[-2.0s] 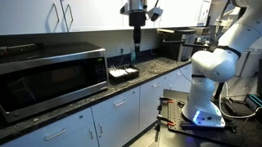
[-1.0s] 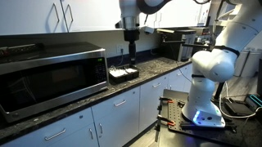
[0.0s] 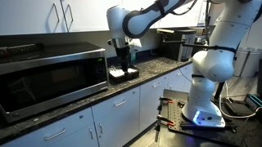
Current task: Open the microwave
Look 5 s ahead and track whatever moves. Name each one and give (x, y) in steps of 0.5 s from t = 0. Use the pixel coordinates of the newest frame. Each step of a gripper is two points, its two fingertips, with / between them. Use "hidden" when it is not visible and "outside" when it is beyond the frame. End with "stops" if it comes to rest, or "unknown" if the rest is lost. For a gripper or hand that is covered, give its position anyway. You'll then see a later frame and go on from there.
gripper: (127, 68)/(127, 75) (123, 74)/(124, 82) (115, 81)/(116, 90) (113, 82)/(114, 91) (112, 88)/(113, 92) (111, 88)/(111, 88) (112, 87)/(112, 87) (111, 87)/(111, 87) (108, 87)/(108, 87) (106, 85)/(106, 85) (106, 85)/(106, 85)

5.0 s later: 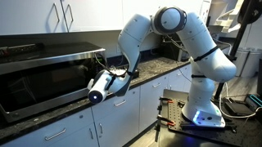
gripper: (106, 85)/(106, 85) (106, 84)/(106, 85) (106, 84)/(106, 84) (106, 84)/(106, 84) (106, 84)/(106, 84) (106, 84)/(106, 84) (106, 84)/(106, 84) (106, 84)/(106, 84) (106, 84)/(106, 84) (103, 87)/(103, 87) (104, 94)/(105, 94)

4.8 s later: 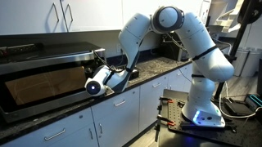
gripper: (104, 88)/(104, 89) (103, 103)/(103, 104) (101, 110)/(101, 110) (100, 112)/(100, 112) (101, 112)/(101, 113) (104, 122)/(104, 122) (126, 128)/(126, 128) (143, 122)/(143, 122) (149, 115)/(149, 116) (145, 112)/(145, 112) (141, 106)/(141, 106)

